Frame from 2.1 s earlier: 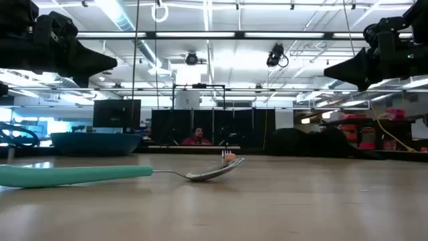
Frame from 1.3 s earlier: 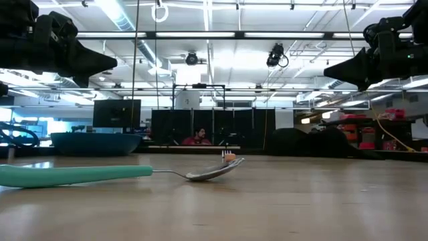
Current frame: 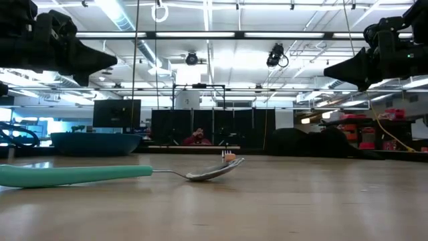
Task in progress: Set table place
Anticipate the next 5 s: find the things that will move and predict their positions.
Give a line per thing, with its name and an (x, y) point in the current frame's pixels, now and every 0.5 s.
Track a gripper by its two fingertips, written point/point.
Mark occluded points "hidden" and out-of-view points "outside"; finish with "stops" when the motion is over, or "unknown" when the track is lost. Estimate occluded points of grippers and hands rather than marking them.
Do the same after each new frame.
blue bowl: (96, 144) (96, 144) (96, 144) (96, 144) (96, 144) (96, 144) (96, 144) (96, 144) (96, 144) (98, 144) (109, 144)
robot's left gripper: (116, 62)/(116, 61) (116, 51)/(116, 50) (116, 52)/(116, 50) (116, 52)/(116, 51) (103, 13)/(104, 12) (116, 32)/(117, 32) (118, 102)/(119, 101) (102, 140)/(104, 140) (108, 149)/(109, 149) (117, 153)/(119, 153) (130, 156)/(132, 156)
robot's right gripper: (323, 72)/(323, 73) (325, 47)/(324, 50) outside (317, 19)/(318, 22) (312, 85)/(313, 86) (309, 89)/(311, 90) (300, 62)/(300, 63) stops

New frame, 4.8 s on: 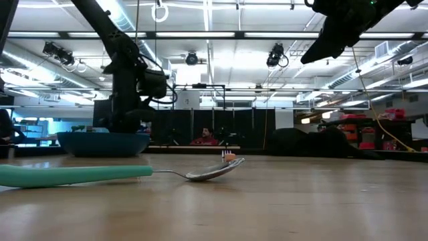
blue bowl: (104, 144) (117, 144) (131, 144) (141, 145) (144, 145) stops
robot's left gripper: (124, 155)/(126, 155) (138, 158)/(139, 158) (155, 158)/(157, 157) (159, 156)/(160, 154) (164, 152)/(165, 150) (187, 120)/(188, 117) (183, 53)/(183, 53) (145, 28)/(146, 29) (117, 26)/(116, 25) (107, 53)/(107, 53) (108, 53)/(106, 52)

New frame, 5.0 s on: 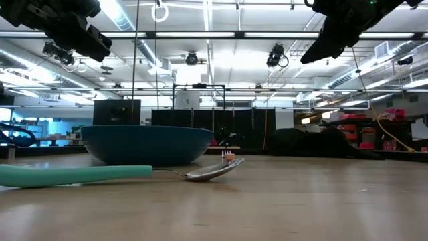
robot's right gripper: (301, 61)/(301, 62) (301, 61)/(301, 62) (297, 56)/(297, 57) outside (317, 17)/(319, 23) outside outside outside outside outside outside

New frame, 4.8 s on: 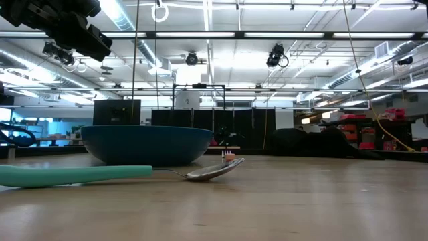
white bowl: hidden hidden hidden hidden (381, 78) (274, 5) (242, 1) (184, 28) (166, 79) (162, 108) (154, 116)
robot's right gripper: outside outside outside outside (419, 88)/(419, 88) (299, 21)/(299, 21) (258, 4)/(258, 4) (214, 36)/(214, 36) (206, 89)/(206, 89) (202, 115)/(202, 115) (196, 118)/(196, 118)

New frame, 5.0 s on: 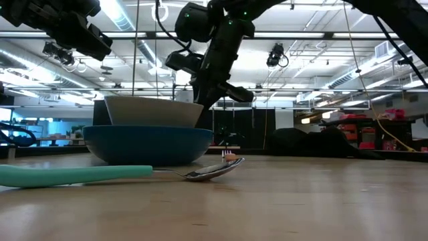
white bowl: (154, 116) (153, 122) (152, 128) (150, 132) stops
robot's right gripper: (196, 118)/(196, 118) (193, 131)/(193, 131) (193, 129)/(193, 129) (193, 129)/(195, 130) (192, 128)/(195, 129) (192, 128)/(196, 130) (193, 129)/(196, 130) (193, 129)/(196, 130) (193, 129)/(196, 130) (192, 128)/(197, 130) (192, 124)/(200, 127)

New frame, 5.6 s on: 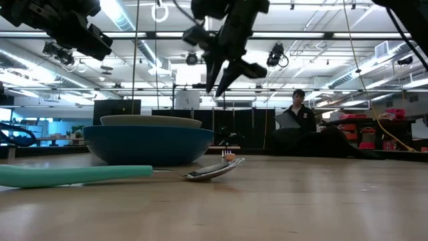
robot's right gripper: (209, 92)/(217, 96) (225, 36)/(230, 40) (256, 26)/(263, 29) (262, 79)/(270, 80) (237, 110)/(244, 114) (215, 134)/(223, 137) (227, 143)/(235, 145) (226, 153)/(234, 154) (227, 157)/(236, 158) (229, 158)/(235, 159) (235, 151)/(239, 152)

